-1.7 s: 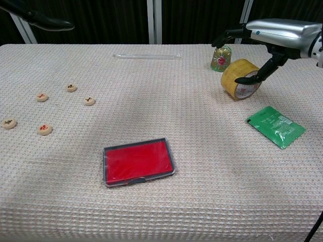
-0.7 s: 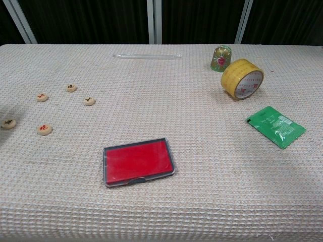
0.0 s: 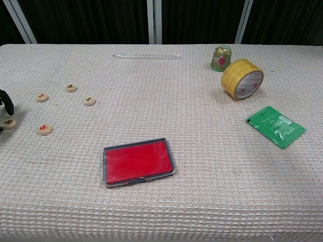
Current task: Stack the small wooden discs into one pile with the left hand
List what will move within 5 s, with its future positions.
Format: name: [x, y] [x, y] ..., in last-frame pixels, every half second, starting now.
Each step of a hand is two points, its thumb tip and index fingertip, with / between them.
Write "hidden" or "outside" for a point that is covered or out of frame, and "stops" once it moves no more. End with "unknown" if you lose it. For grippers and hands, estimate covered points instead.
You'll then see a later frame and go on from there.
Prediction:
wooden disc with black character: [9, 124] [15, 107] [24, 91] [35, 91] [41, 94] stops
left robot hand: [3, 129]/[11, 114] [11, 113]/[18, 99] [22, 96]/[27, 85] [32, 95]/[37, 86] [38, 98]/[42, 89] [36, 98]/[40, 90] [36, 97]/[44, 83] [49, 90]/[58, 75] [69, 84]/[74, 75] [69, 91]/[73, 83] [68, 89]/[72, 81]

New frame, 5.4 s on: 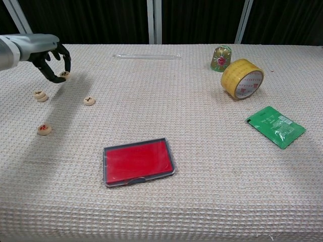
wooden disc with black character: [65, 76] [38, 87] [35, 90] [36, 90] stops
wooden disc with black character: [89, 101] [89, 101] [89, 101] [89, 101] [89, 101] [89, 101] [89, 101] [89, 101] [89, 100] [87, 97] [51, 67]
left robot hand: [65, 80]/[68, 71] [37, 91]/[42, 83] [34, 94]/[38, 86] [35, 95]/[40, 87] [35, 94]/[40, 87] [36, 94]/[42, 87] [42, 88]/[52, 78] [82, 102]/[90, 90] [88, 105]/[95, 96] [87, 101]/[92, 93] [51, 71]/[57, 64]

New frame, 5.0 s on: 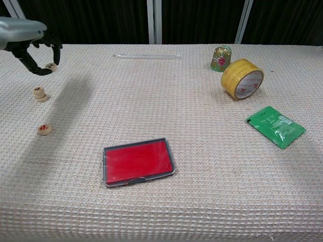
wooden disc with black character: [51, 67] [38, 82] [37, 85] [35, 86] [35, 86] [36, 87] [36, 87] hidden hidden [36, 87] [36, 87]
wooden disc with red character: [44, 130] [44, 130] [44, 130] [44, 130] [44, 130] [44, 130] [44, 130] [44, 130] [44, 130] [44, 130] [42, 121]
left robot hand: [51, 71]/[57, 64] [38, 86]/[43, 78] [37, 89]/[42, 82] [35, 90]/[40, 83] [35, 90]/[41, 83] [35, 92]/[43, 83] [25, 97]/[38, 82] [32, 122]/[48, 107] [36, 133]/[50, 120] [41, 136]/[52, 125] [40, 127]/[50, 119]

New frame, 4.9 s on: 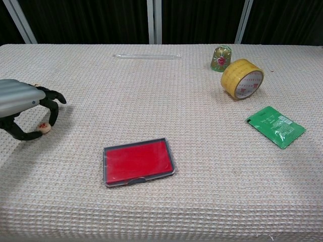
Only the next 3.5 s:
wooden disc with red character: [43, 128] [34, 79] [32, 79] [32, 82] stops
left robot hand: [41, 134]/[51, 125] [33, 85]/[41, 76] [31, 84]/[38, 77] [32, 87]/[38, 80] [31, 88]/[38, 81] [33, 89]/[39, 81] outside outside

